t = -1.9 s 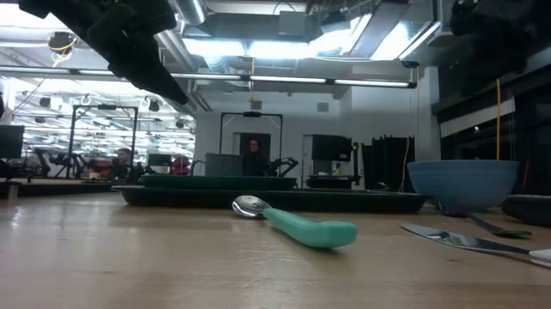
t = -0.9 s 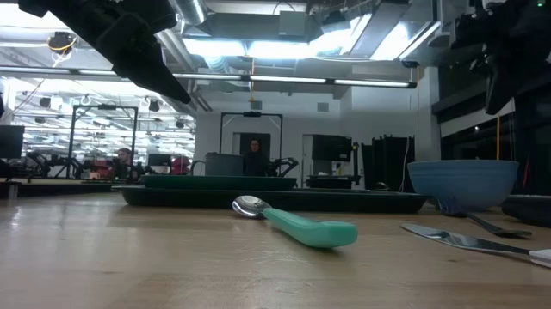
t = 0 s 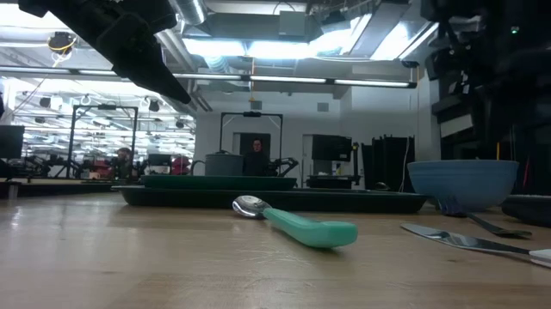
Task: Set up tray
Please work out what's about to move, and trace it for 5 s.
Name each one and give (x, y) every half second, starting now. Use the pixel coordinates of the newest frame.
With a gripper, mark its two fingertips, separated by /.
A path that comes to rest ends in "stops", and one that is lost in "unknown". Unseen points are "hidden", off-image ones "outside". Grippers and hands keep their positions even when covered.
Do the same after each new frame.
blue bowl: (462, 185) (462, 185) (462, 185) (470, 185) (454, 164) (431, 139) (409, 128) (387, 121) (365, 113) (349, 111) (332, 109)
robot's left gripper: (189, 101)/(189, 101) (188, 101)/(188, 101) (188, 101)/(188, 101) (188, 101)/(188, 101) (188, 101)/(188, 101) (198, 87)/(198, 87) (221, 74)/(221, 74) (248, 55)/(248, 55) (257, 49)/(257, 49) (271, 39)/(273, 36) (272, 51)/(278, 43)
robot's right gripper: (489, 151)/(480, 150) (488, 178)/(480, 174) (490, 180)/(481, 176) (484, 181)/(483, 181) (480, 168)/(479, 168) (455, 133)/(454, 133) (429, 132)/(428, 132) (418, 113)/(417, 113) (410, 113)/(409, 113) (399, 114)/(397, 114) (369, 111)/(368, 110)

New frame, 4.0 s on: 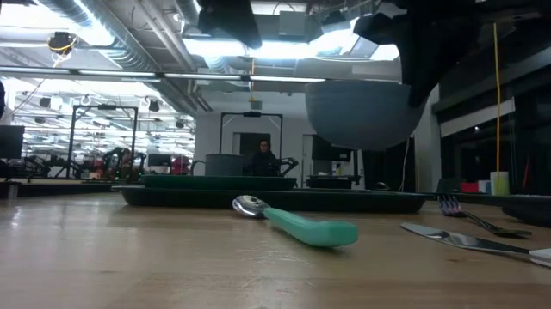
blue bowl: (365, 113) (349, 111) (332, 109) (319, 107) (319, 105) (318, 104) (317, 104) (315, 104) (312, 105) (306, 104) (295, 99)
robot's left gripper: (257, 49)/(257, 49) (271, 39)/(273, 36) (272, 51)/(278, 43) (275, 82)/(282, 76) (279, 76)/(284, 70) (281, 75)/(286, 71) (273, 88)/(279, 85) (273, 91)/(278, 87) (275, 90)/(276, 90) stops
robot's right gripper: (410, 113)/(409, 113) (399, 114)/(397, 114) (369, 111)/(368, 110) (360, 111)/(358, 110) (360, 110)/(359, 110) (359, 110)/(358, 110) (357, 109)/(356, 109) (357, 109)/(355, 108) (354, 107)/(352, 107) (352, 104)/(347, 103) (350, 81)/(345, 80)

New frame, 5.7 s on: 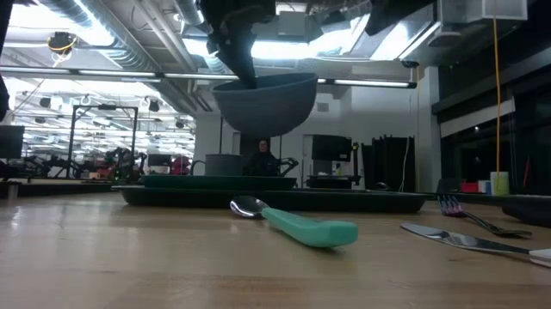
blue bowl: (265, 104) (247, 121) (237, 146) (232, 156) (230, 168) stops
robot's left gripper: (251, 86)/(251, 86) (235, 97)/(235, 97) (222, 127)/(222, 127) (219, 133)/(219, 133) (212, 154)/(212, 154) (207, 155)/(207, 155) (202, 156)/(205, 156) (205, 117)/(209, 115) (210, 50)/(211, 49) outside outside
robot's right gripper: (369, 38)/(368, 38) (378, 81)/(378, 81) (390, 116)/(390, 116) (391, 118)/(391, 118) (391, 118)/(391, 118) (391, 118)/(391, 118) (391, 118)/(391, 118) (391, 118)/(391, 118) (387, 103)/(387, 103) (433, 71)/(432, 71) (474, 72)/(473, 72)

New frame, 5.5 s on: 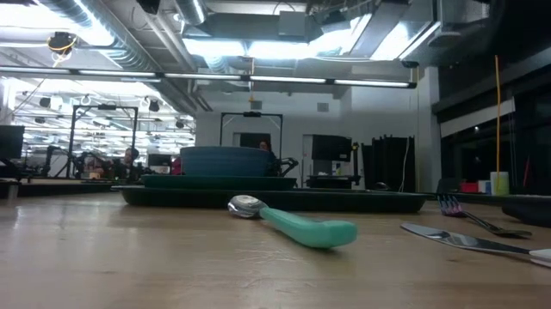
robot's right gripper: (498, 64)/(498, 64) outside outside outside outside outside outside outside outside outside outside

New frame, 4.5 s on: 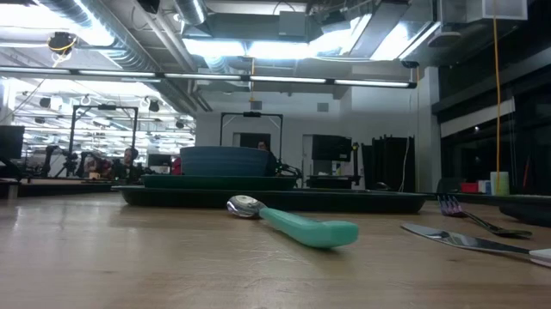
black cloth napkin: (534, 210) (537, 210) (540, 210) (538, 209) (525, 184) (502, 128) (446, 79) (395, 61) (416, 73) (390, 103) (351, 119)
robot's right gripper: outside outside outside outside outside outside outside outside outside (399, 43)/(399, 42) (361, 64)/(361, 63)

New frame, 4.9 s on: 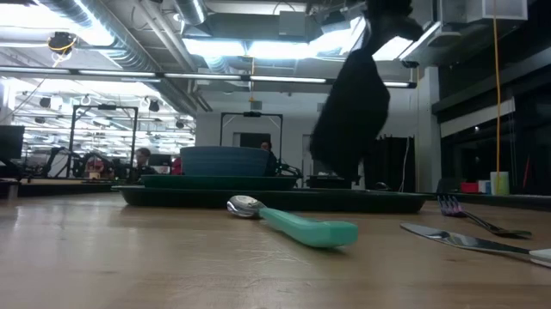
black cloth napkin: (351, 118) (350, 123) (330, 130) (325, 140) (330, 145) (337, 148) (337, 154) (337, 159) (341, 166) (347, 173) (348, 176)
robot's left gripper: outside outside (226, 7)/(226, 7) stops
robot's right gripper: (362, 62)/(362, 61) (353, 68)/(352, 67) (339, 82)/(338, 81) (339, 96)/(339, 95) (340, 98)/(339, 97) (341, 101)/(340, 100) (339, 118)/(338, 118) (338, 118)/(337, 117) (347, 130)/(346, 129) (356, 153)/(355, 152) (350, 165)/(349, 164)

